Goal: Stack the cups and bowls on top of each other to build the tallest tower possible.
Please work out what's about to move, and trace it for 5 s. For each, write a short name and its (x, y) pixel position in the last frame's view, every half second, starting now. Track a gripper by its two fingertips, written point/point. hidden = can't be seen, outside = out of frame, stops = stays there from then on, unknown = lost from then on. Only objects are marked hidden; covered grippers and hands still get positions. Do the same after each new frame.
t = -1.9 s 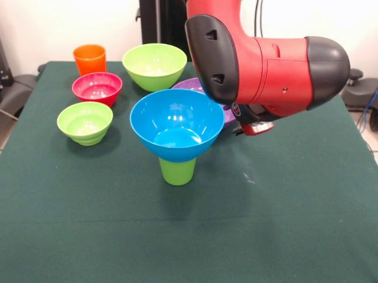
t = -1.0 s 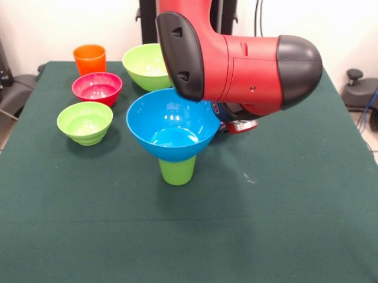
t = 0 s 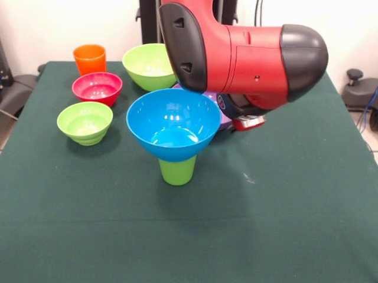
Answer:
gripper: (224, 106)/(231, 125) (232, 106)/(240, 124) (238, 109)/(246, 127) (237, 117)/(245, 134) (235, 116)/(242, 134) (235, 115)/(241, 133) (239, 114)/(245, 131) (240, 112)/(246, 130) (239, 110)/(245, 128) (238, 107)/(244, 125) (237, 105)/(244, 123)

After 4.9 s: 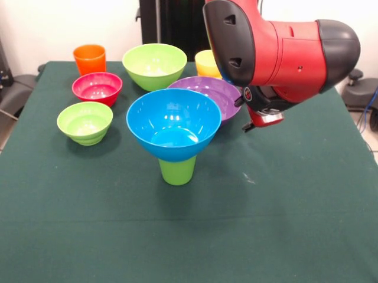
purple bowl: (204, 101) (204, 101) (204, 101) (204, 101) (204, 101) (204, 101) (204, 101) (204, 101) (212, 90) (208, 91) (208, 90)
gripper: (238, 106)/(244, 124) (236, 105)/(242, 123) (233, 104)/(239, 122) (232, 104)/(237, 122) (231, 105)/(236, 123) (229, 106)/(234, 123) (228, 106)/(233, 124) (227, 106)/(232, 123) (227, 110)/(230, 119) (227, 115)/(227, 115) (226, 114)/(226, 114)

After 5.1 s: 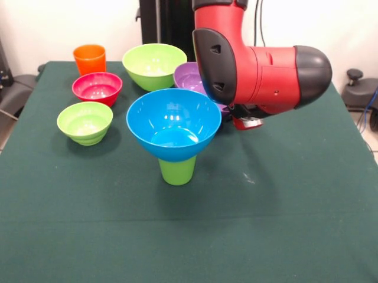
purple bowl: (208, 90) (208, 88) (204, 82) (197, 63) (198, 41) (204, 14) hidden hidden hidden hidden (226, 2)
yellow cup: hidden hidden (207, 58) hidden hidden (191, 58) stops
gripper: (225, 114)/(225, 114) (224, 113)/(224, 113) (220, 108)/(220, 108) (210, 92)/(210, 92) (209, 73)/(209, 73) (214, 44)/(214, 44) (218, 9)/(218, 9) outside outside outside outside

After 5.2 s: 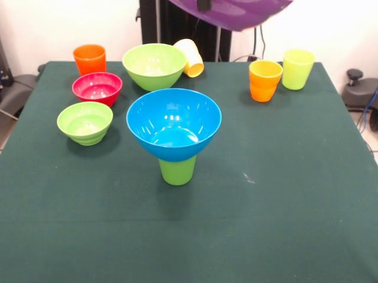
purple bowl: (226, 2) (224, 8) (226, 16) (232, 26) (225, 37) (214, 45) (205, 51) (201, 58) (193, 60) (182, 62) (167, 80)
gripper: (210, 10)/(210, 10) (198, 26)/(198, 26) (212, 36)/(212, 36) (219, 50)/(219, 50) (193, 65)/(193, 65) (176, 76)/(176, 76) (169, 88)/(169, 88) (168, 91)/(168, 91) (156, 95)/(156, 95) (146, 99)/(146, 99) (131, 122)/(131, 122)

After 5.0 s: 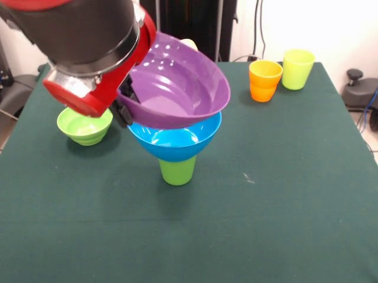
purple bowl: (167, 80) (164, 98) (154, 100) (158, 99) (160, 92) (151, 79) (151, 80) (165, 81) (166, 80) (156, 76) (150, 71)
gripper: (133, 116)/(133, 116) (131, 133)/(131, 133) (123, 136)/(123, 136) (128, 136)/(128, 136) (133, 127)/(133, 127) (124, 116)/(124, 116) (127, 118)/(127, 118) (147, 120)/(147, 120) (150, 119)/(150, 119) (134, 113)/(134, 113) (125, 108)/(125, 108)

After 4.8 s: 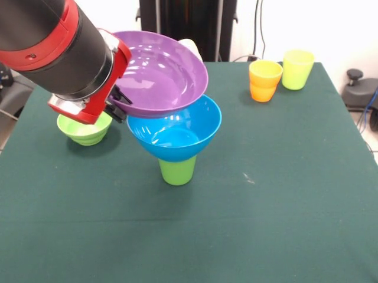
purple bowl: (149, 74) (151, 68) (160, 69) (161, 79) (158, 91) (162, 90) (167, 86) (167, 86) (168, 90) (171, 95) (170, 97)
gripper: (128, 111)/(128, 111) (129, 106)/(129, 106) (141, 104)/(141, 104) (141, 114)/(141, 114) (134, 127)/(134, 127) (139, 124)/(139, 124) (145, 117)/(145, 117) (143, 116)/(143, 116) (144, 121)/(144, 121) (150, 125)/(150, 125) (151, 128)/(151, 128)

